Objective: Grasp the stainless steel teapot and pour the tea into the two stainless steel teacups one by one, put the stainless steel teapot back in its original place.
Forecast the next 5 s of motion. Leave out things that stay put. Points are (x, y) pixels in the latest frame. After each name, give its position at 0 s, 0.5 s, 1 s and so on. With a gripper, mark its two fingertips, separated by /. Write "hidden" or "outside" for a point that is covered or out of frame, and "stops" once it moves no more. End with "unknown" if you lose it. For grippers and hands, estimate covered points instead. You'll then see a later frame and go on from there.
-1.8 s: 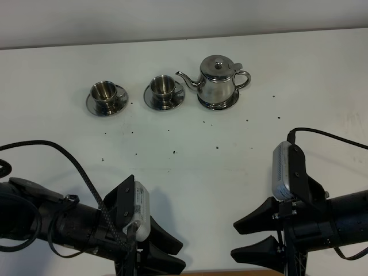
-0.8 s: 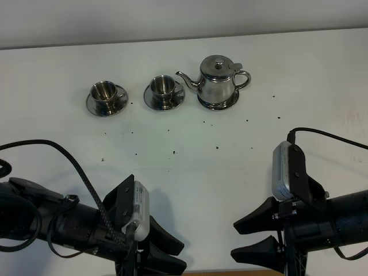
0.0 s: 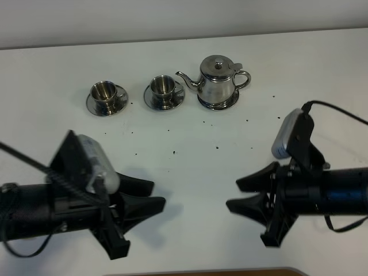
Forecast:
right gripper: (237, 185)/(228, 205) (244, 143)/(231, 163) (251, 102)/(234, 120) (253, 80)/(234, 97) (249, 82)/(232, 98) (247, 76)/(231, 93) (240, 65)/(222, 82) (239, 63)/(221, 80) (238, 60)/(220, 77) (225, 19)/(208, 29) (231, 32)/(231, 46)

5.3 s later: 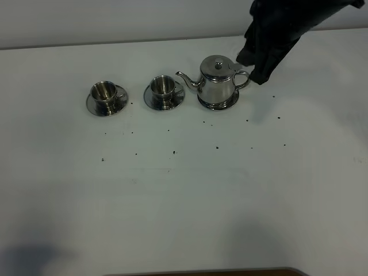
right gripper: (241, 61)/(256, 81) (246, 57)/(262, 67) (243, 42)/(263, 53) (242, 62)/(254, 70) (243, 73)/(244, 79) (245, 77)/(245, 84) (246, 81)/(250, 88) (244, 84)/(250, 92) (244, 86)/(249, 95) (241, 88)/(242, 97) (242, 88)/(236, 98)

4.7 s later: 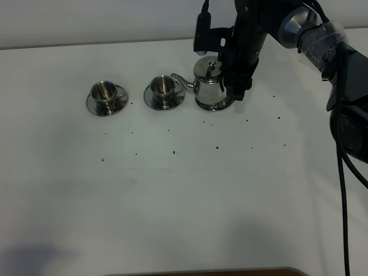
right gripper: (240, 89)/(237, 99) (244, 88)/(236, 97) (246, 87)/(234, 96) (247, 92)/(235, 101) (251, 97)/(239, 106) (250, 88)/(236, 97) (247, 86)/(231, 96) (244, 90)/(228, 101) (244, 90)/(227, 101) (241, 88)/(225, 98) (237, 88)/(225, 97)

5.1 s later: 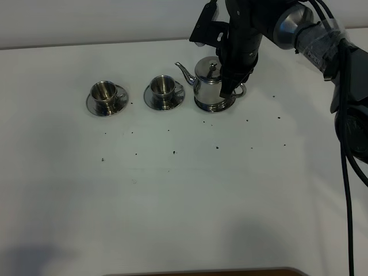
stainless steel teapot: (212, 82) (213, 84) (214, 84) (214, 84) (213, 83) (212, 82) (212, 83) (212, 83) (211, 83) (211, 82) (209, 73)
right gripper: (236, 88)/(225, 97) (237, 89)/(226, 98) (237, 87)/(226, 96) (237, 87)/(226, 96) (238, 87)/(226, 96) (240, 88)/(227, 97) (243, 89)/(228, 100) (242, 92)/(227, 103) (240, 94)/(227, 104) (238, 93)/(227, 103) (236, 84)/(225, 93)

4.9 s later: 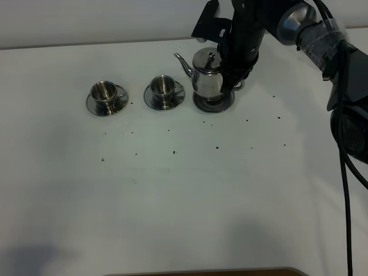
stainless steel teapot: (209, 74) (210, 72) (197, 72) (196, 66) (196, 64) (202, 68) (202, 71) stops
right gripper: (236, 85)/(225, 94) (237, 83)/(226, 92) (225, 85)/(216, 95) (224, 83)/(216, 93) (224, 83)/(216, 93) (229, 87)/(222, 98) (229, 91)/(222, 103) (225, 95)/(218, 106) (225, 95)/(218, 106) (223, 93)/(217, 104) (222, 91)/(216, 102)

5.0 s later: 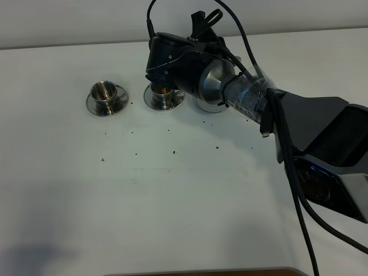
stainless steel teapot: (200, 71) (198, 70) (199, 68) (199, 67) (198, 66) (198, 66) (196, 67) (193, 68) (192, 68) (190, 67) (188, 80)
right gripper: (222, 91)/(216, 102) (221, 88)/(216, 99) (223, 85)/(217, 96) (223, 83)/(217, 94) (223, 82)/(217, 93) (223, 81)/(217, 92) (220, 84)/(214, 95) (216, 87)/(209, 97) (212, 87)/(202, 96) (209, 86)/(195, 95) (207, 98)/(192, 107)

